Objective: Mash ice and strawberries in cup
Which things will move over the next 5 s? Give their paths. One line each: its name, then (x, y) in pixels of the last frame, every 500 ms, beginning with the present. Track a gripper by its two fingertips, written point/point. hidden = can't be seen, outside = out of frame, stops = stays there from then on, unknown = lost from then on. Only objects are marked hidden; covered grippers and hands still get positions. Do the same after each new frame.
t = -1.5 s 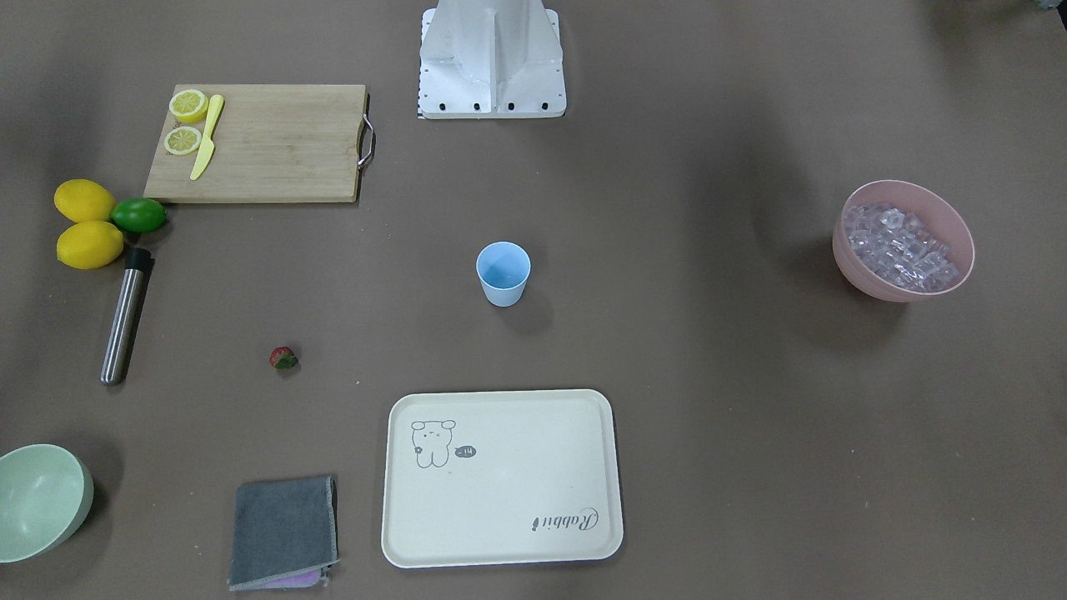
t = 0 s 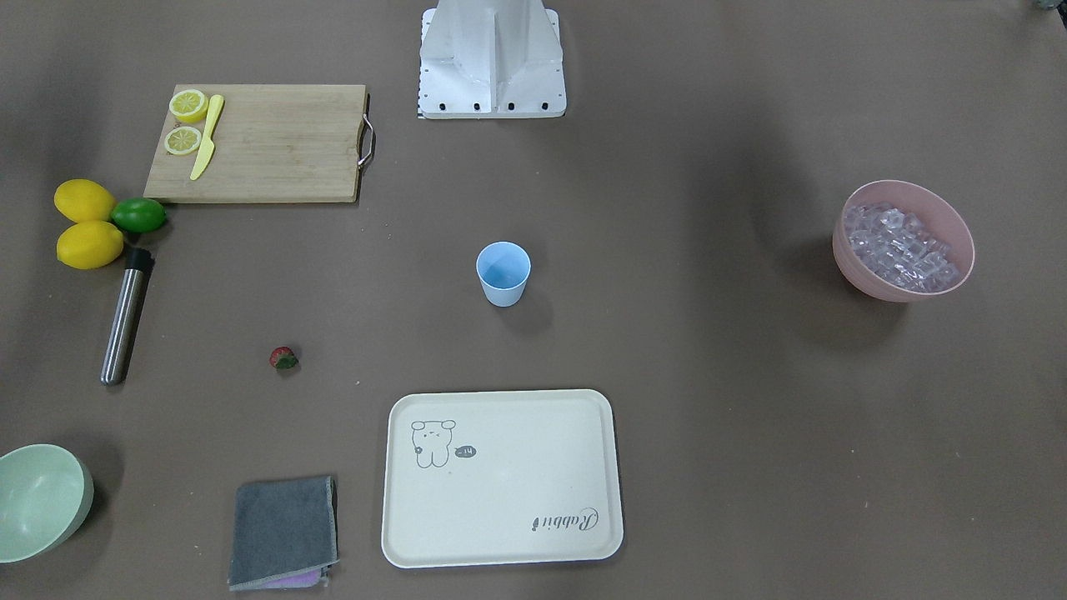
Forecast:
robot's left gripper: outside outside outside outside outside outside outside outside outside outside outside/(1033, 199)

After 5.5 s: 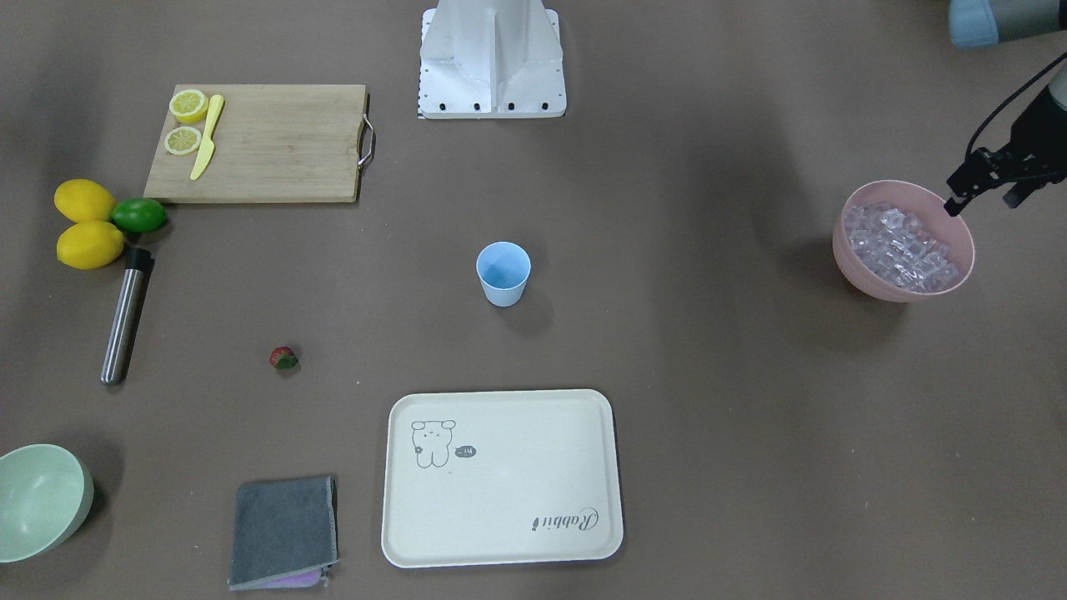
clear ice cube: (892, 218) (892, 218) (892, 218) (893, 218) (894, 218) (895, 218) (869, 223) (821, 232) (745, 239) (621, 240) (520, 242)
robot's left gripper: (1008, 204)/(952, 211) (947, 205)/(894, 214) (926, 206)/(877, 215) (918, 210)/(877, 217) (913, 213)/(880, 218) (902, 217)/(888, 220) (907, 209)/(894, 210) (884, 226)/(870, 226) (719, 232)/(704, 232) (582, 225)/(566, 227) (524, 243)/(509, 245)

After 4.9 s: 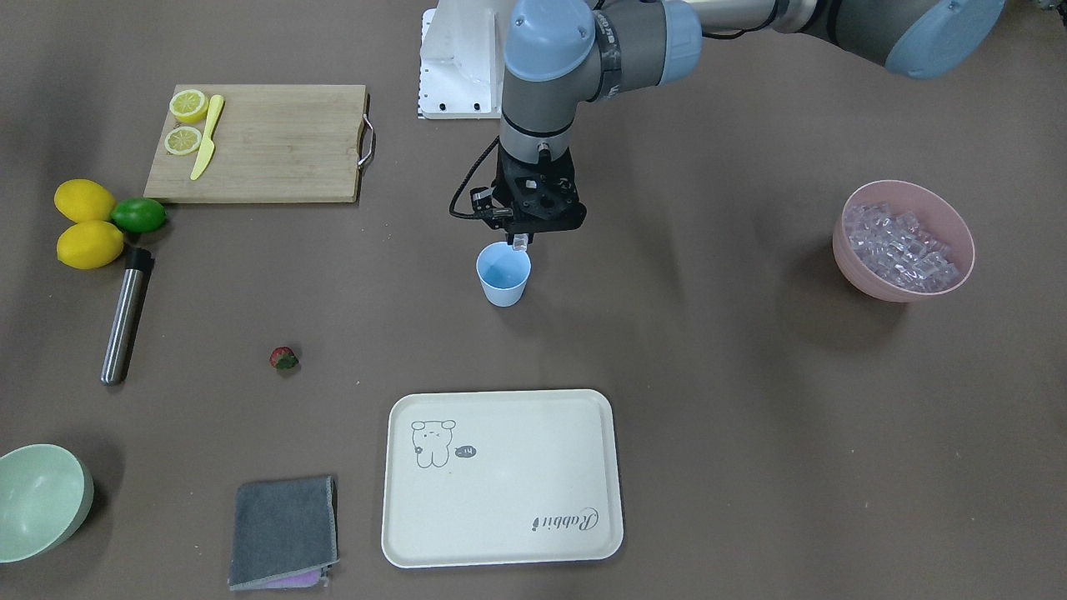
robot's left gripper: (529, 241)/(514, 242) (520, 246)/(505, 247) (524, 250)/(495, 252) (645, 246)/(581, 238) (837, 247)/(771, 227) (962, 230)/(901, 201) (974, 235)/(922, 207) (954, 232)/(918, 212) (939, 231)/(904, 211) (930, 230)/(896, 210) (921, 228)/(897, 214)

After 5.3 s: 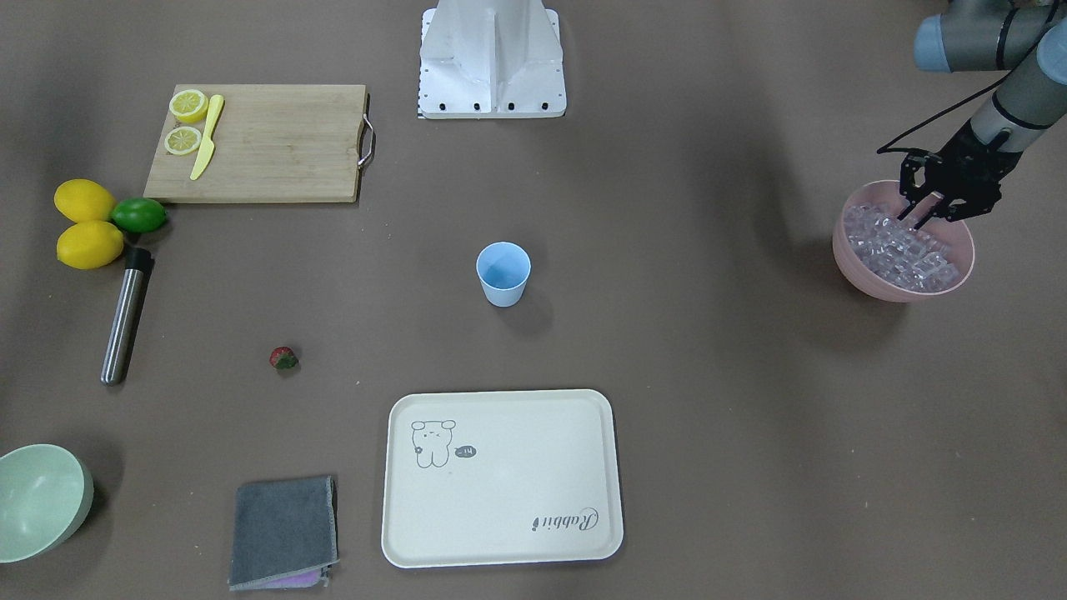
clear ice cube: (907, 223) (890, 217) (861, 212) (700, 218) (619, 226) (568, 233) (516, 241) (502, 252) (503, 263) (504, 275) (504, 275)
robot's left gripper: (915, 224)/(903, 217) (918, 212)/(906, 203) (872, 214)/(858, 206) (711, 225)/(697, 220) (575, 217)/(559, 214) (522, 237)/(507, 235) (513, 244)/(497, 242) (517, 255)/(488, 253) (573, 258)/(511, 249) (742, 265)/(679, 250) (926, 228)/(861, 228)

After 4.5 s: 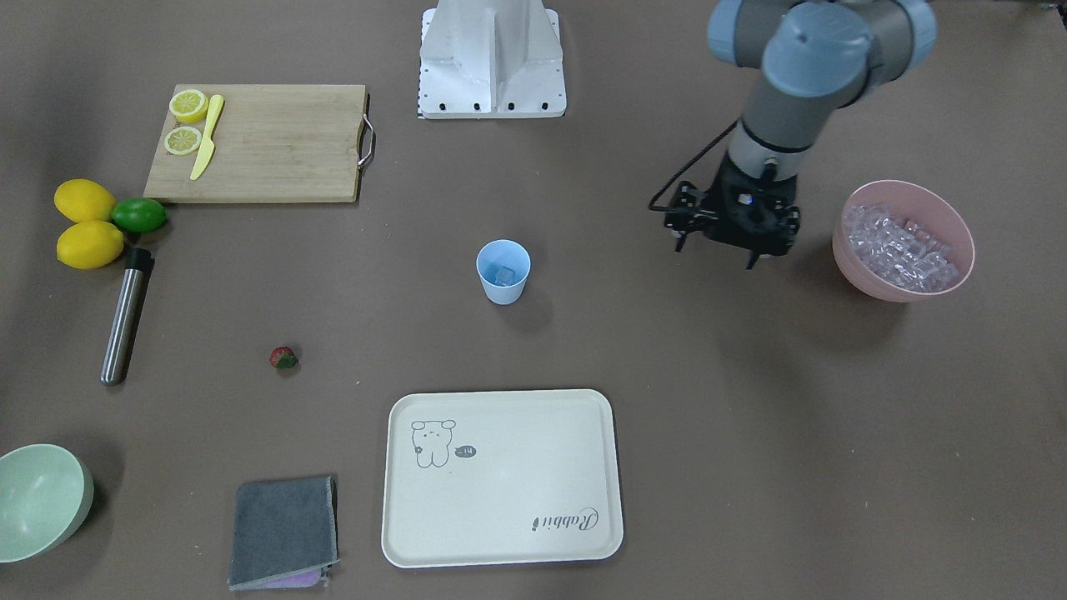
clear ice cube: (929, 270) (929, 270) (929, 270) (929, 270) (929, 270) (929, 270) (929, 270) (927, 269) (917, 268) (823, 268) (728, 268)
robot's left gripper: (742, 265)/(679, 250) (926, 228)/(861, 228) (962, 212)/(913, 234) (961, 223)/(921, 250) (963, 234)/(924, 263) (960, 249)/(923, 275) (957, 253)/(923, 278) (945, 253)/(914, 278) (946, 256)/(925, 270) (961, 250)/(935, 264) (807, 271)/(776, 281)

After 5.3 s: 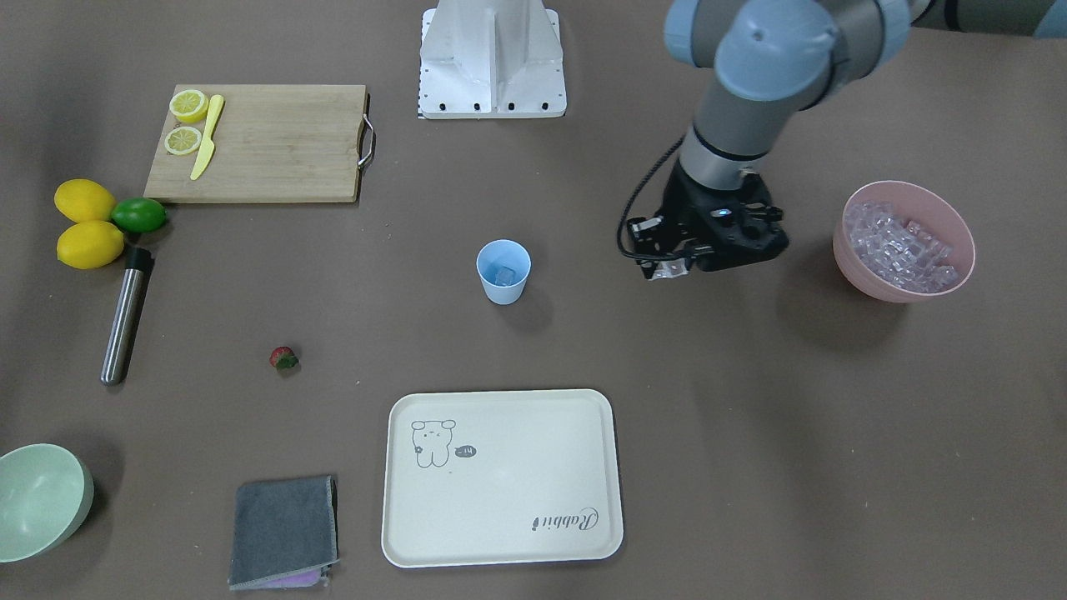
clear ice cube: (669, 268) (609, 271) (550, 273) (507, 275) stops
robot's left gripper: (681, 269)/(649, 275) (554, 277)/(522, 280) (522, 267)/(491, 269) (531, 261)/(480, 263) (631, 275)/(564, 272) (798, 275)/(729, 266) (867, 271)/(795, 260) (871, 271)/(800, 260) (871, 272)/(800, 261) (872, 271)/(800, 260) (899, 274)/(825, 263)
robot's right gripper: outside outside outside outside outside (175, 273)/(104, 290) (276, 318)/(216, 338) (312, 344)/(264, 361) (303, 358)/(270, 369) (299, 359)/(273, 368) (338, 355)/(315, 362)

